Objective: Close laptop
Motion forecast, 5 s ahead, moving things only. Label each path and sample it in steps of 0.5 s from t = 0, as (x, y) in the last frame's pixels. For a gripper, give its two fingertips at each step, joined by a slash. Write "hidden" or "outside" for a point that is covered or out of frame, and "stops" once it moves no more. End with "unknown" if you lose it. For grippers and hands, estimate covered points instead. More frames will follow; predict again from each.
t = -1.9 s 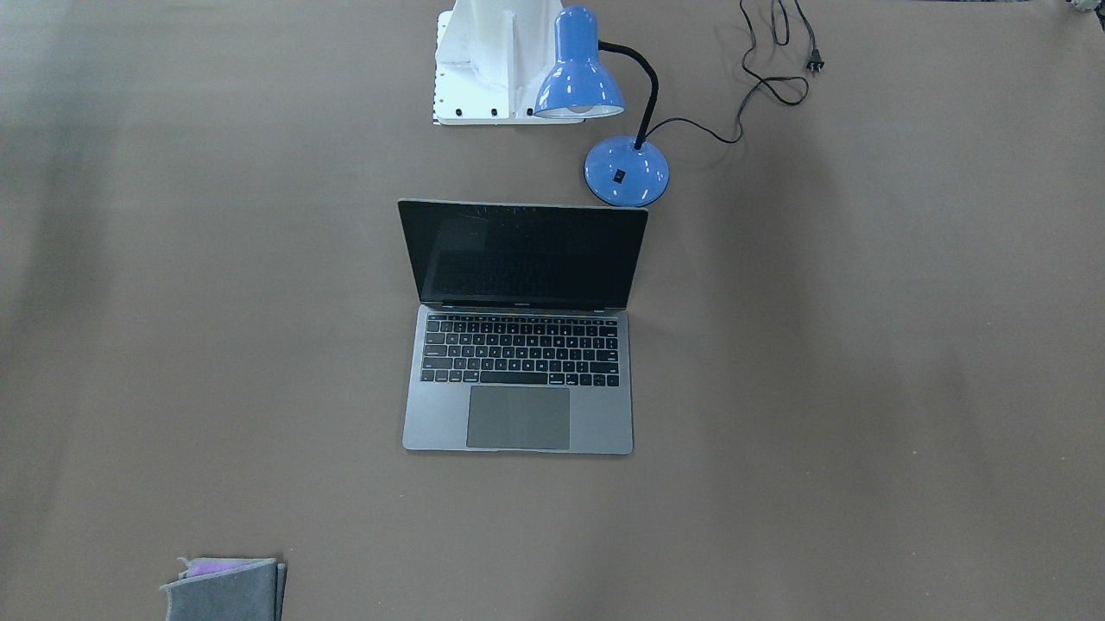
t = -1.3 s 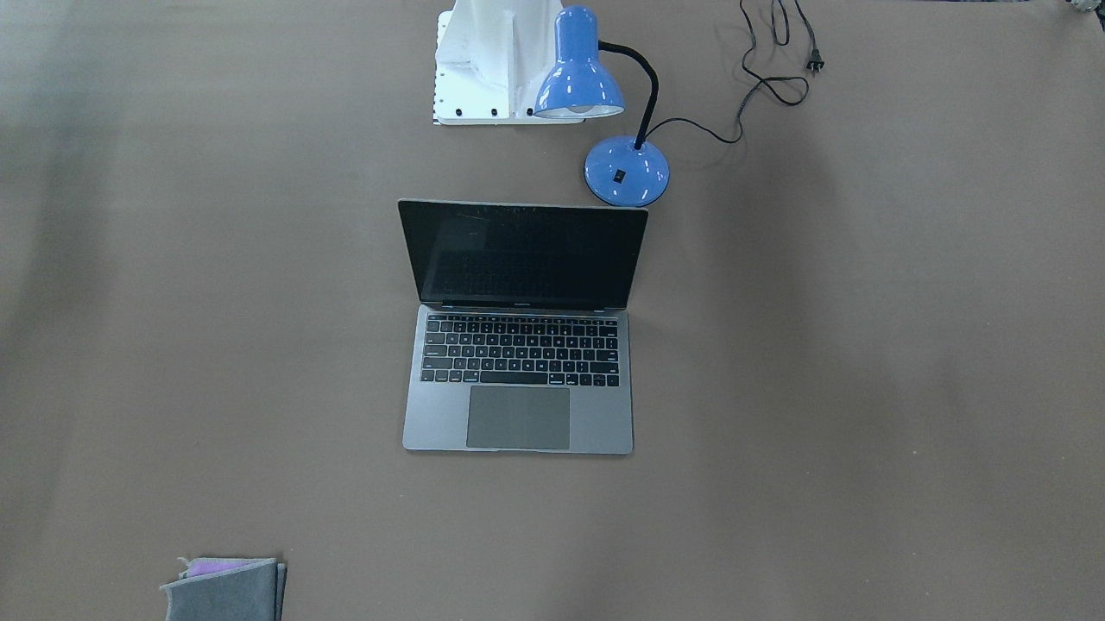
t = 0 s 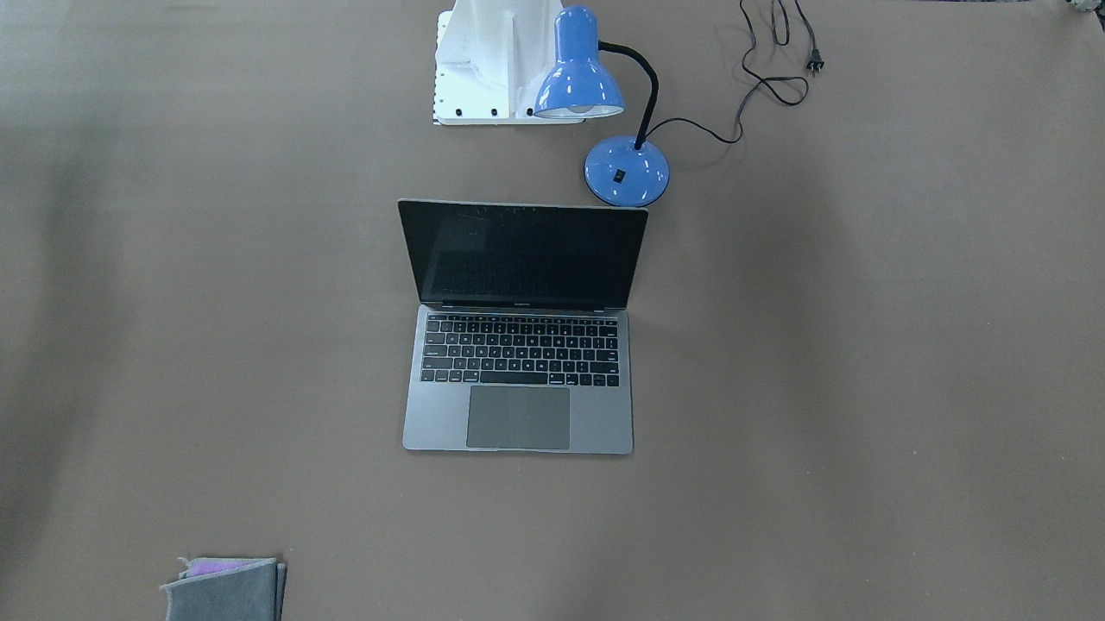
robot's left gripper: outside outside (1077, 255)/(1011, 213) (895, 232)/(849, 187) (771, 212)/(741, 177) (693, 187)/(693, 187) (640, 181)/(640, 181) (606, 180)/(606, 180) (604, 185)/(604, 185) (605, 213)/(605, 213) (617, 233)/(617, 233)
robot's right gripper: outside outside (78, 209)/(16, 236) (218, 187)/(168, 209) (301, 150)/(278, 162) (360, 140)/(360, 140) (421, 146)/(421, 146) (429, 174)/(429, 174) (424, 188)/(424, 188) (421, 198)/(421, 198) (423, 216)/(423, 216)

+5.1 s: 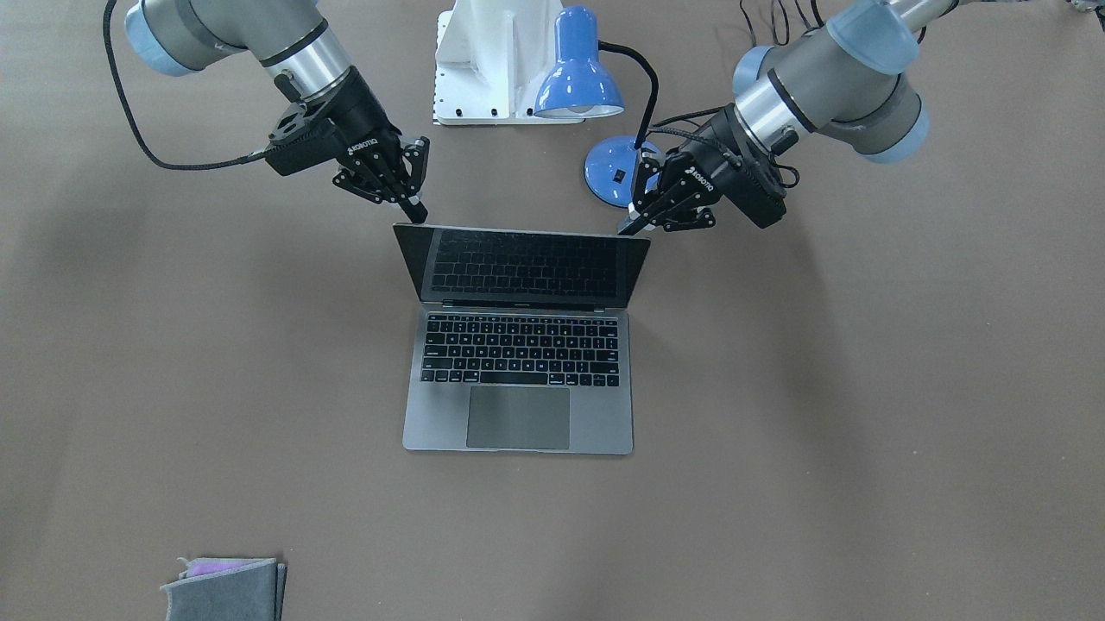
grey laptop: (521, 338) (521, 354) (520, 370) stops
robot's left gripper: (619, 239)/(619, 239) (621, 258)/(621, 258) (621, 286)/(621, 286) (621, 328)/(621, 328) (632, 392)/(632, 392) (643, 416)/(643, 416) (635, 413)/(635, 413) (624, 390)/(623, 390) (698, 339)/(670, 333) (878, 305)/(802, 286) (1060, 280)/(982, 257)
robot's right gripper: (423, 224)/(423, 224) (420, 257)/(420, 257) (412, 292)/(412, 292) (415, 326)/(415, 326) (422, 351)/(422, 351) (419, 375)/(419, 375) (415, 384)/(415, 384) (389, 387)/(389, 387) (286, 390)/(257, 392) (101, 350)/(19, 362) outside

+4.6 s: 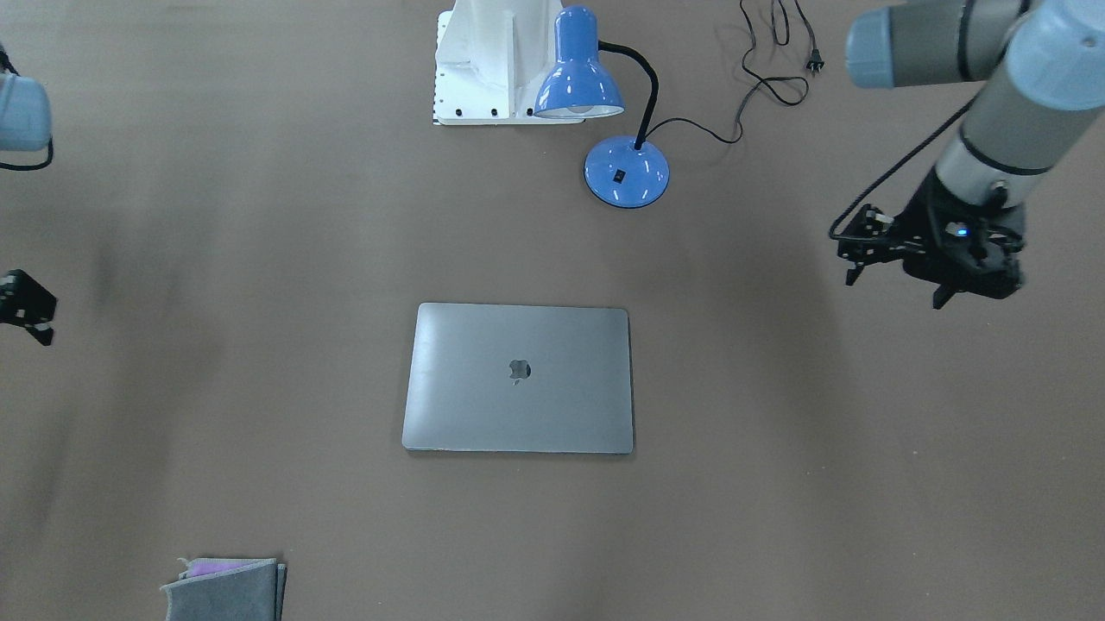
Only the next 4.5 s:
robot's left gripper: (914, 301)/(837, 281) (1084, 276)/(1007, 254) outside/(1102, 238) outside outside outside/(1102, 201) stops
robot's right gripper: (59, 341)/outside outside outside outside outside outside stops

